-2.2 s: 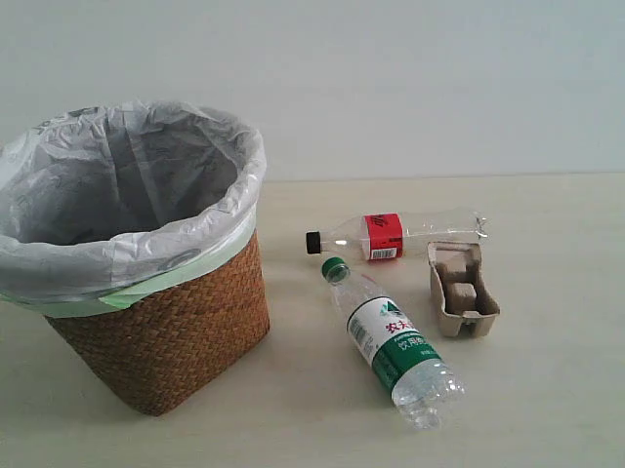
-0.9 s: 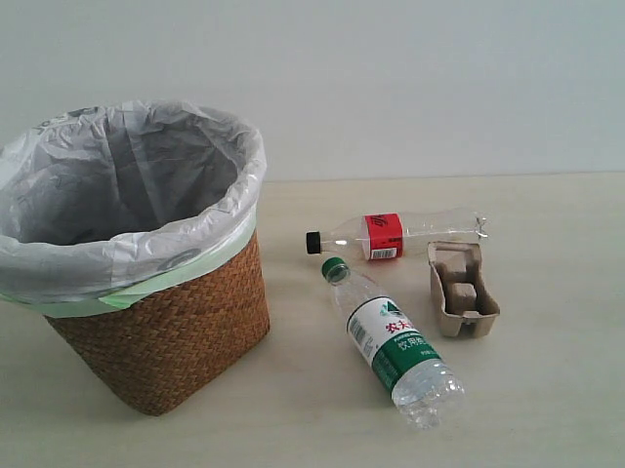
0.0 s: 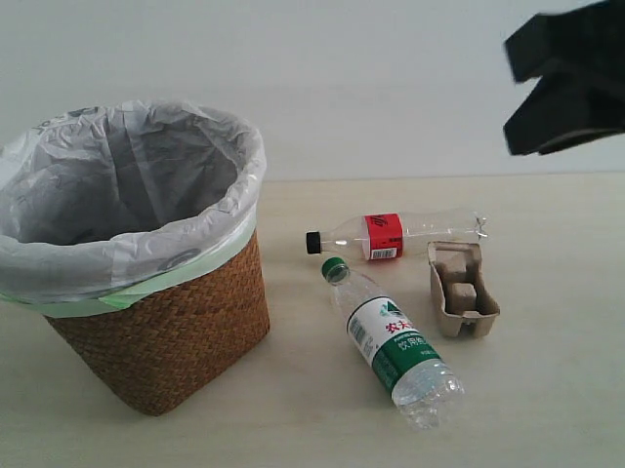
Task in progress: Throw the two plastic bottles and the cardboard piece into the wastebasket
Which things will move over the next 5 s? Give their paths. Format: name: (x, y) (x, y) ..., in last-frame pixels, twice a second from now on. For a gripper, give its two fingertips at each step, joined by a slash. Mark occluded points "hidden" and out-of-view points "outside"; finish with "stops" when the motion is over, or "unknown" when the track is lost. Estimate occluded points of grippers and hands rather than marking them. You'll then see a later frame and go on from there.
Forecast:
green-label plastic water bottle: (391, 343) (391, 343) (390, 344) (389, 346) (413, 326) (522, 245) (606, 197) hidden hidden hidden hidden
robot's right gripper: (511, 135)/(534, 135) (379, 279)/(435, 263) (363, 335)/(411, 311) (359, 382)/(405, 356) (366, 340)/(411, 317) (500, 205)/(562, 187) outside outside (389, 33)/(459, 17) (444, 214)/(516, 197) (429, 283)/(500, 266)

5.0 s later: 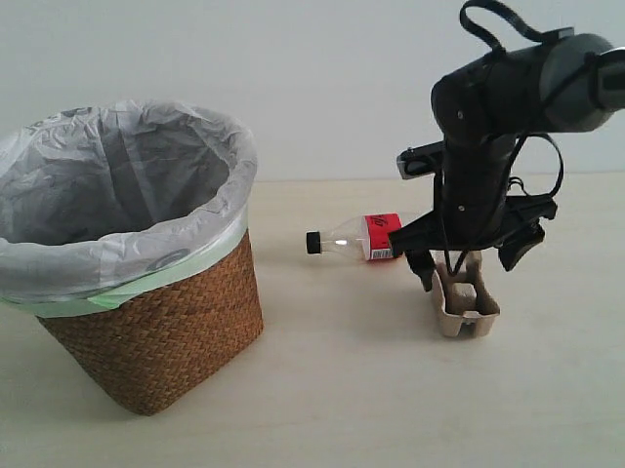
brown cardboard tray piece: (462, 290) (462, 290) (461, 291) (462, 288) (510, 276) (588, 263) (445, 159) (154, 20) hidden hidden hidden
robot's right gripper: (429, 283)/(500, 266) (419, 284)/(488, 270) (418, 303)/(485, 295) (437, 300)/(461, 297) (440, 271)/(467, 268) (528, 248)/(558, 244) (580, 245)/(611, 244) outside (328, 72)/(390, 58) (412, 195)/(446, 163) (399, 219)/(418, 182)

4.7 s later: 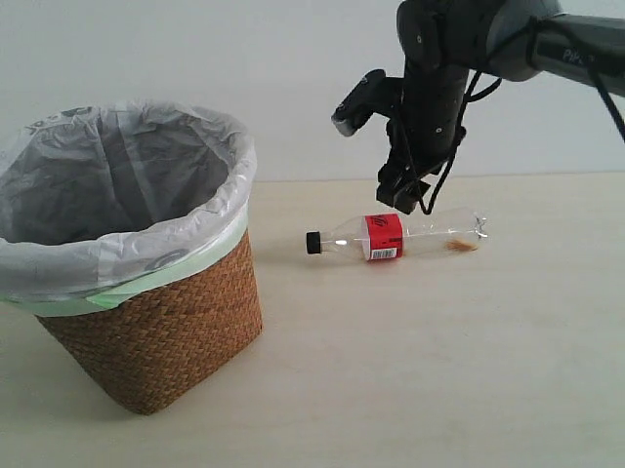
red-label plastic cola bottle: (400, 236) (400, 236) (384, 242) (385, 244) (456, 230) (526, 217) (482, 206) (265, 200) (101, 201) (112, 213) (113, 214)
robot's right gripper: (404, 208)/(430, 173) (398, 231)/(415, 194) (372, 262)/(385, 224) (366, 269)/(380, 236) (351, 217)/(388, 194) (416, 211)/(469, 198) (554, 209)/(614, 202) outside (450, 14)/(457, 11) (496, 118)/(504, 117) outside

